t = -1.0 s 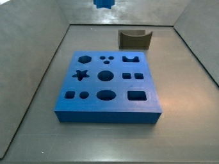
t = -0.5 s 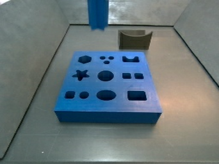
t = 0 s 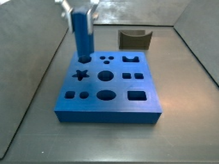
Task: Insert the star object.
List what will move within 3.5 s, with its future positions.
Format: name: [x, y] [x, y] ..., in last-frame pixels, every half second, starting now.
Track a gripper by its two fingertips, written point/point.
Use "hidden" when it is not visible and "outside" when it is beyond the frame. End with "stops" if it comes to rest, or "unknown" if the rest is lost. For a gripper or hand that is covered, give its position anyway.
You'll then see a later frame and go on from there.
blue star peg: [83, 33] [78, 51] [79, 56] [79, 59] [77, 60] [78, 64] [77, 67] [74, 70]
blue board with shaped holes: [108, 86] [108, 86] [108, 86] [107, 86] [106, 87] [107, 88] [105, 90] [104, 93]
gripper: [90, 31]/[73, 30] [84, 52]/[67, 51] [85, 59]/[70, 57] [83, 60]/[69, 56] [78, 62]/[67, 56] [79, 68]/[69, 62] [77, 73]/[68, 66] [75, 76]/[67, 69]

